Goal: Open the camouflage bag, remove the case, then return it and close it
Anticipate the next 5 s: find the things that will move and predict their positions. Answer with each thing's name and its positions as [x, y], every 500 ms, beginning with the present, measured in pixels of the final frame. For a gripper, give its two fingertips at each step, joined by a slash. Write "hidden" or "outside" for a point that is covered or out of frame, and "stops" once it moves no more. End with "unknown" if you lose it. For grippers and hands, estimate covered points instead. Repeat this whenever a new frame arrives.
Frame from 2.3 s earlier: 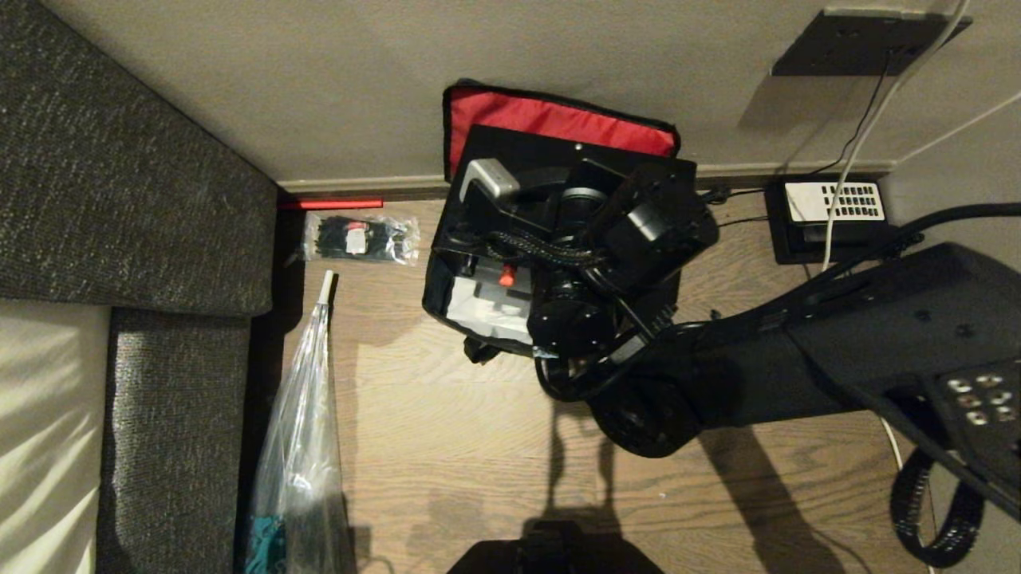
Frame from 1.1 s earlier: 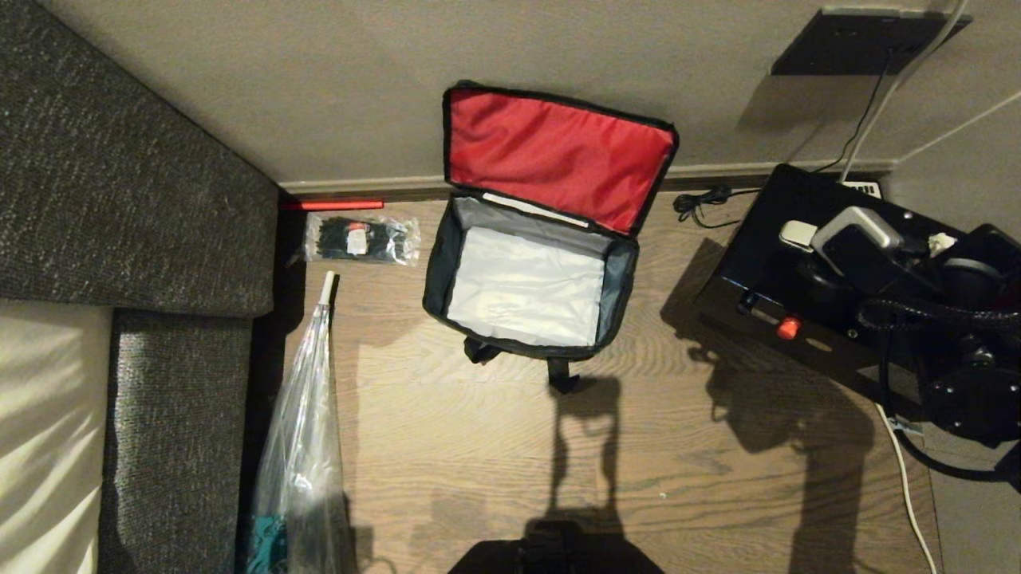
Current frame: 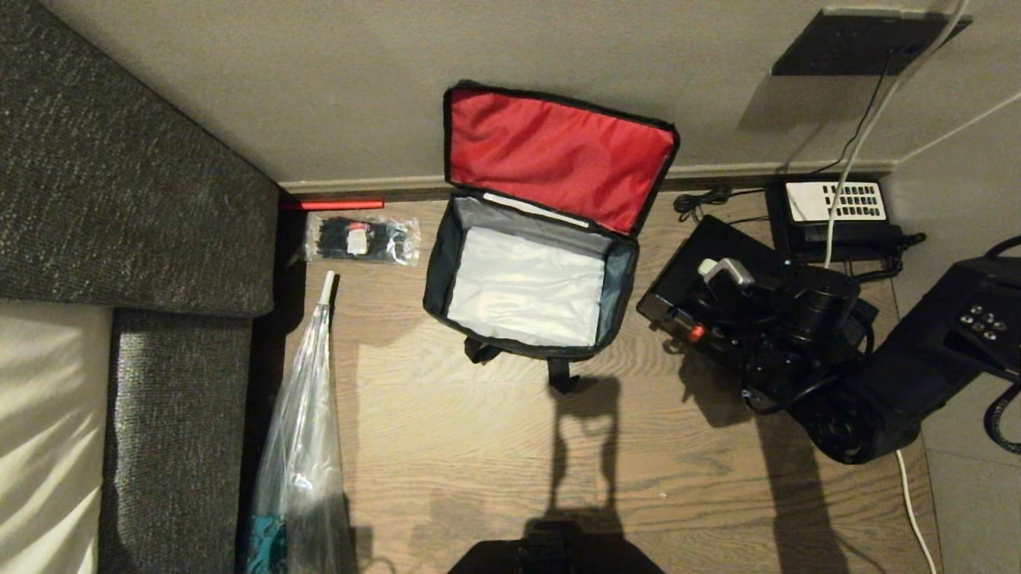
robot's right gripper: [798, 280]/[803, 276] [776, 321]/[807, 288] [824, 346]/[863, 296] [1003, 373]/[1006, 371] outside outside outside stops

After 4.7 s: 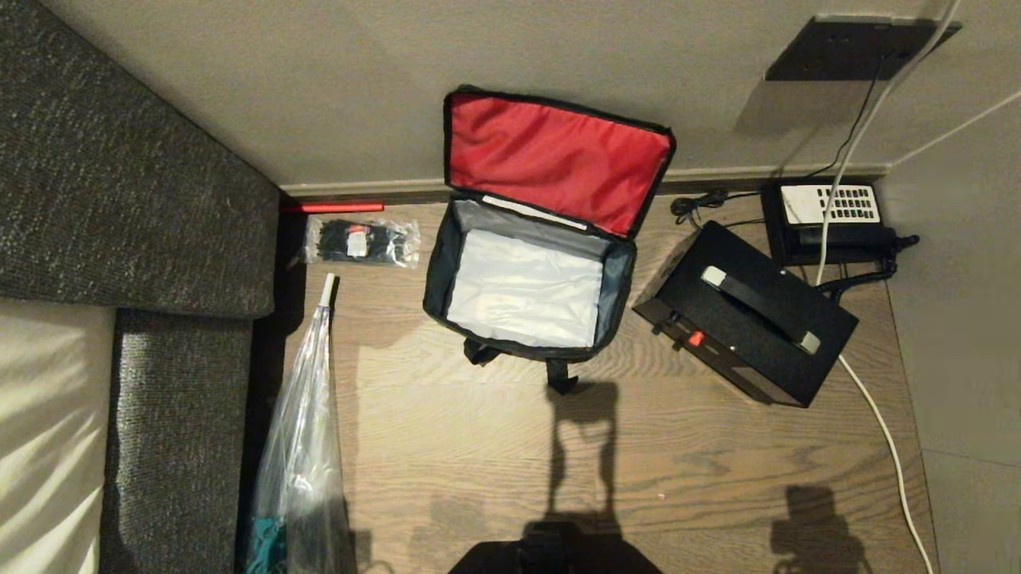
robot's right gripper: outside outside outside outside outside [765, 339]/[766, 339] [750, 370]/[783, 360] [824, 370]/[890, 337] [791, 326]/[856, 281] [774, 321]/[828, 268] [781, 316]/[833, 263]

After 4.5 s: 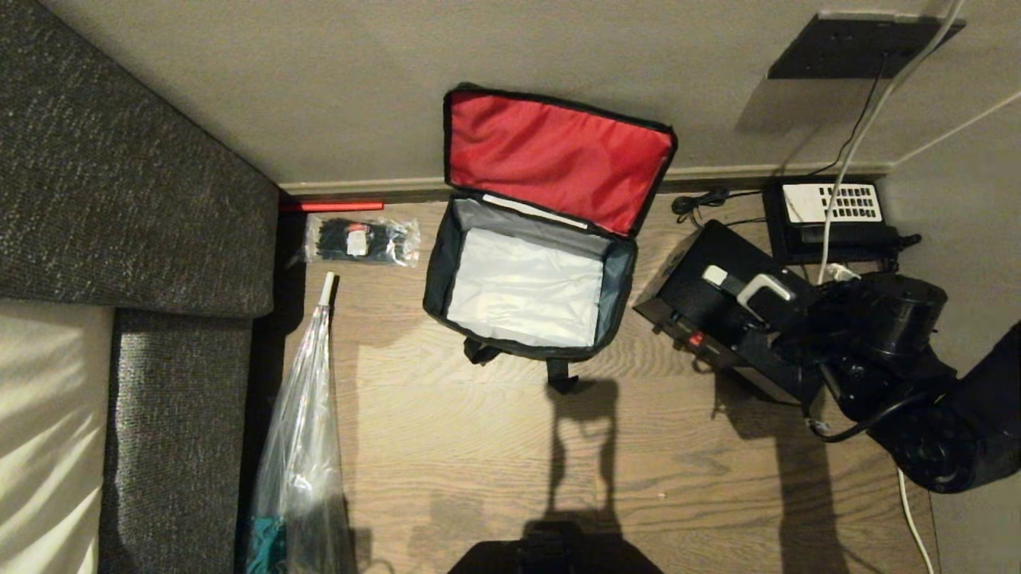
black case with handle: [747, 314] [747, 314] [747, 314] [747, 314] [747, 314] [749, 309] [759, 298] [759, 300] [755, 301] [751, 304] [776, 291]
robot's right gripper: [775, 318]/[831, 265] [780, 317]/[833, 264] [766, 314]/[821, 266] [750, 323]/[804, 274] [747, 311]/[805, 265] [759, 285]/[817, 242] [772, 275]/[832, 232] [781, 273]/[839, 231] [789, 274]/[824, 248] [799, 271]/[805, 267] [812, 260]/[818, 254]

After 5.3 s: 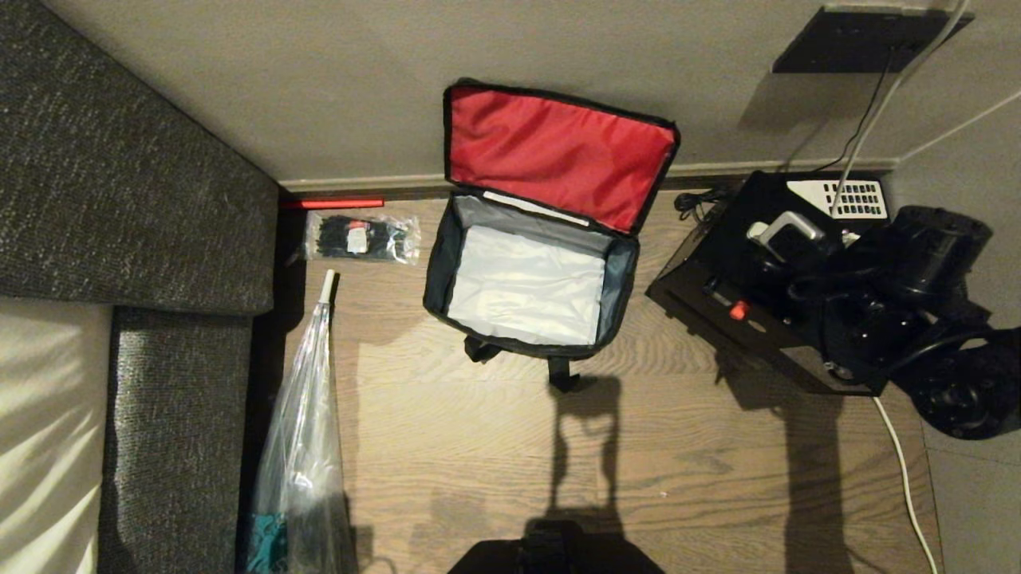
black case with handle: [790, 284] [835, 269] [807, 190] [768, 191] [706, 218] [636, 251] [563, 256] [551, 259] [549, 262] stops
robot's right gripper: [853, 233]/[862, 226] [919, 191]/[930, 181] [889, 120]/[903, 108] [828, 109]/[840, 96] [764, 138]/[776, 125] [670, 175]/[683, 161] [577, 200]/[587, 186] [520, 202]/[529, 188] [530, 201]/[538, 189] [534, 215]/[542, 203] [527, 223]/[535, 213]

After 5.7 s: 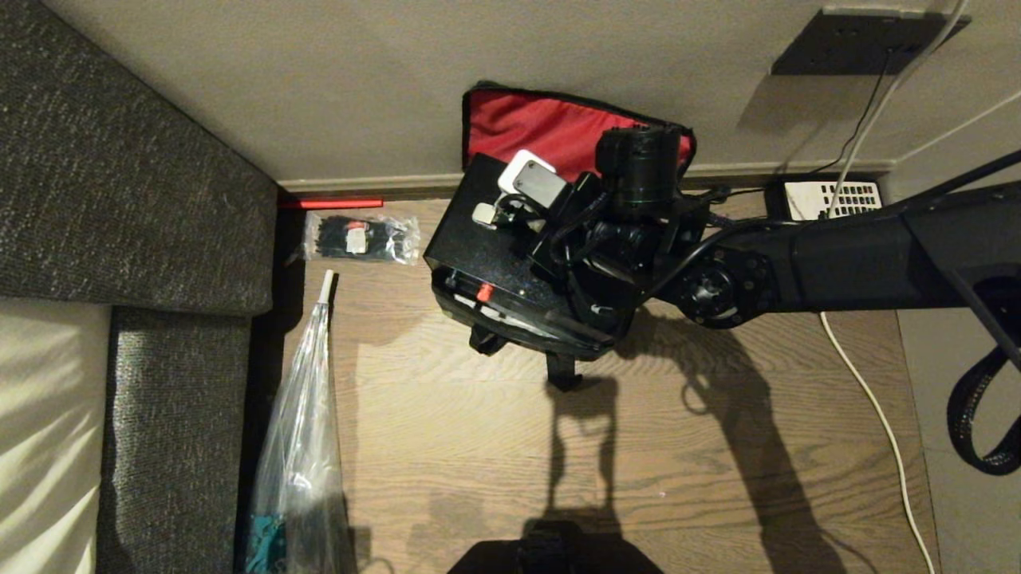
black case with handle: [536, 255] [535, 268] [535, 281] [534, 290] stops
robot's right gripper: [521, 199]/[529, 188] [525, 239]/[532, 229] [527, 257]/[534, 247] [517, 295]/[542, 254] [573, 344]/[600, 291] [817, 386]/[819, 384] outside outside outside [928, 307]/[930, 307] [739, 197]/[749, 202]

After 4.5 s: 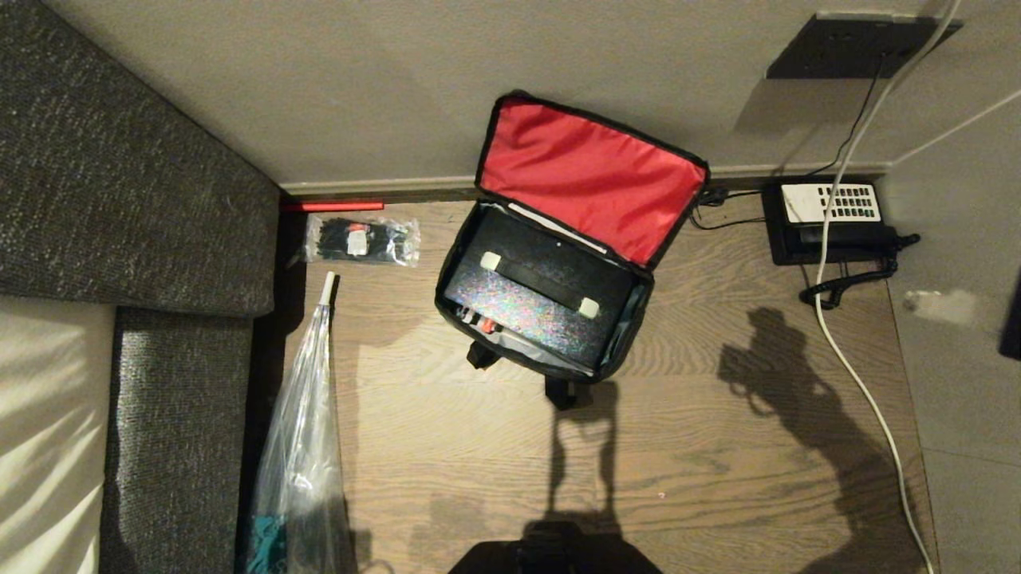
robot's right gripper: [912, 295]/[914, 295] [731, 192]/[744, 198] [693, 197]/[732, 212] [694, 156]/[727, 192] [694, 119]/[705, 174] [702, 94]/[696, 162] [676, 160]/[674, 235] [671, 180]/[679, 246] [678, 170]/[698, 218] [671, 164]/[692, 206] [665, 154]/[683, 194]

